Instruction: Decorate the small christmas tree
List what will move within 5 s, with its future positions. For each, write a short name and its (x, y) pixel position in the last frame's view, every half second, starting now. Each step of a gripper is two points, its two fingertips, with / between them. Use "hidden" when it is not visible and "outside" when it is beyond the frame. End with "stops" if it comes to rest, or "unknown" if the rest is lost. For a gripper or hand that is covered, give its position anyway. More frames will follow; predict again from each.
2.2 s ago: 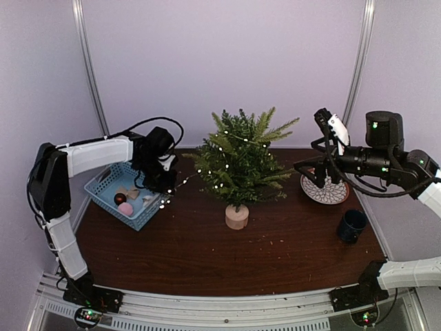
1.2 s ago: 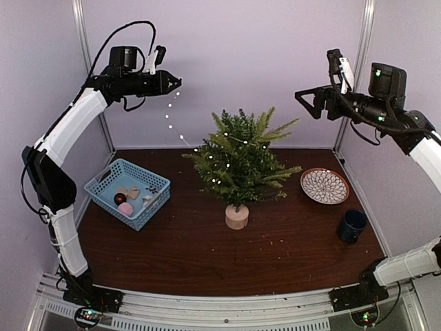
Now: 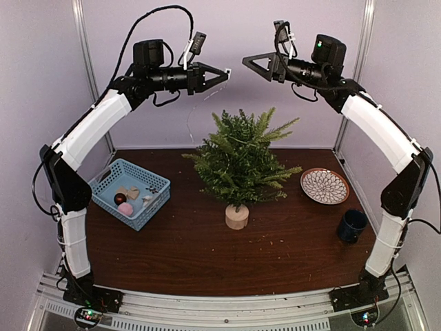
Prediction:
fairy light string: (220, 138) (220, 138) (221, 138) (221, 138) (221, 138) (222, 137) (223, 139) (227, 142) (230, 144) (233, 146) (233, 147)
robot's left gripper: (226, 77)/(227, 78) (229, 75)/(230, 76) (233, 74)/(233, 75) (234, 74)/(234, 75) (234, 73)/(234, 74) (220, 67)/(223, 70) (203, 62)/(210, 65) (199, 73)/(208, 75) (197, 74)/(206, 76) (197, 78)/(207, 80) (198, 81)/(207, 82)
robot's right gripper: (244, 61)/(248, 61) (242, 61)/(244, 60) (233, 67)/(234, 67) (233, 65)/(233, 66) (232, 66)/(232, 66) (239, 62)/(239, 62) (236, 72)/(238, 72) (257, 93)/(259, 94) (274, 102)/(276, 103) (278, 118)/(280, 118) (283, 128)/(285, 129)

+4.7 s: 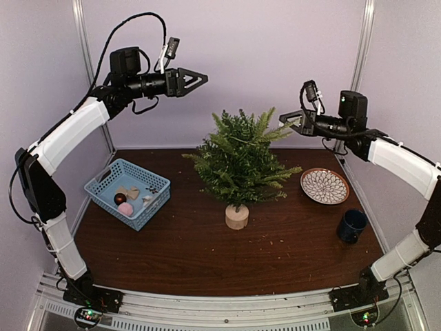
shiny copper bauble: (120, 199) (120, 199) (120, 199) (120, 199) (120, 199) (120, 199) (120, 199) (120, 199) (120, 199) (120, 197) (122, 184)
robot's left gripper: (197, 78)/(207, 80) (197, 81)/(207, 82) (197, 84)/(207, 85) (195, 83)/(205, 84) (177, 98)/(193, 96) (113, 140)/(135, 130) (114, 180)/(135, 175) (114, 197)/(130, 196) (113, 197)/(130, 198) (115, 199)/(127, 200) (114, 182)/(125, 182)
robot's right gripper: (281, 119)/(283, 119) (283, 133)/(285, 134) (280, 142)/(282, 143) (280, 152)/(282, 154) (287, 143)/(292, 145) (309, 131)/(324, 133) (306, 135)/(321, 140) (305, 129)/(318, 137) (303, 130)/(316, 139) stops

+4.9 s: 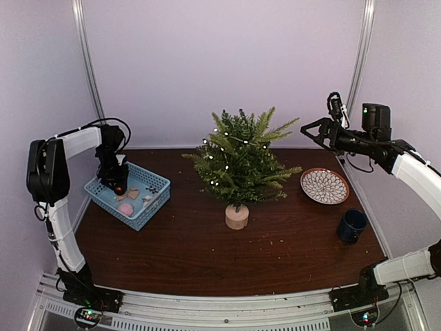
shiny copper bauble: (119, 189) (131, 166) (161, 149) (183, 153) (200, 159) (212, 163) (215, 165) (219, 166) (221, 167) (219, 163) (221, 161)
robot's left gripper: (114, 189)/(125, 190) (122, 163)/(132, 161) (159, 149)/(164, 147) (187, 158)/(184, 158) (202, 157)/(195, 159) (215, 164)/(207, 166) (217, 164)/(211, 167) (220, 165)/(216, 168) (221, 165)/(219, 169) (218, 161)/(219, 166) (218, 159)/(221, 164)
robot's right gripper: (302, 130)/(314, 139) (301, 128)/(312, 137) (301, 120)/(308, 127) (283, 115)/(285, 110) (268, 143)/(270, 132) (241, 174)/(242, 159) (239, 171)/(240, 158) (234, 165)/(235, 158) (236, 158)/(236, 158) (235, 154)/(235, 154) (240, 151)/(240, 151)

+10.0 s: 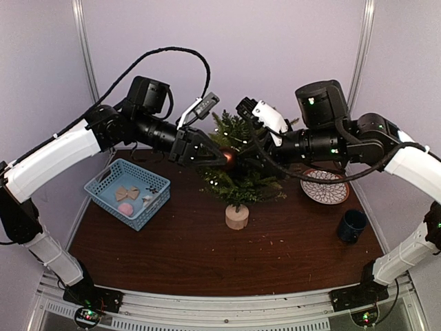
shiny copper bauble: (225, 159) (225, 159) (224, 159) (225, 159) (225, 159) (225, 159) (225, 159) (224, 161) (222, 166) (216, 166) (223, 192)
robot's left gripper: (225, 157)/(225, 161) (222, 157)/(223, 160) (222, 157)/(223, 161) (224, 157)/(224, 161) (225, 158)/(225, 161) (225, 158)/(225, 160) (225, 157)/(225, 160) (222, 158)/(224, 161) (221, 165)/(223, 167) (218, 166)/(220, 169) (213, 169)/(216, 174)

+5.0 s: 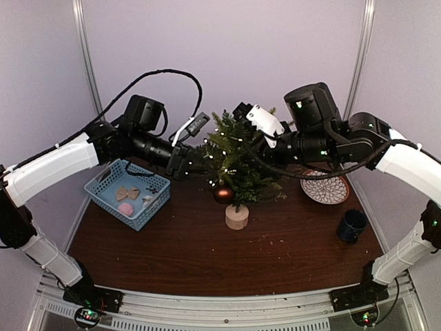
white cotton boll ornament: (148, 201) (148, 201) (148, 201) (148, 201) (148, 201) (144, 195) (138, 184) (153, 157) (199, 156) (225, 158) (227, 154)
robot's left gripper: (212, 170)/(216, 176) (205, 172)/(209, 178) (158, 157)/(169, 153) (126, 194)/(139, 191) (137, 204)/(146, 202) (148, 197)/(148, 196) (135, 176)/(135, 176) (148, 138)/(148, 138) (205, 140)/(205, 141) (229, 142)/(229, 142) (229, 136)/(229, 136)
robot's right gripper: (242, 158)/(250, 148) (245, 162)/(253, 150) (248, 169)/(257, 149) (245, 177)/(255, 151) (244, 175)/(255, 150) (245, 173)/(256, 149) (249, 169)/(260, 145) (248, 162)/(256, 144) (235, 163)/(242, 148) (231, 164)/(236, 152) (233, 171)/(238, 162)

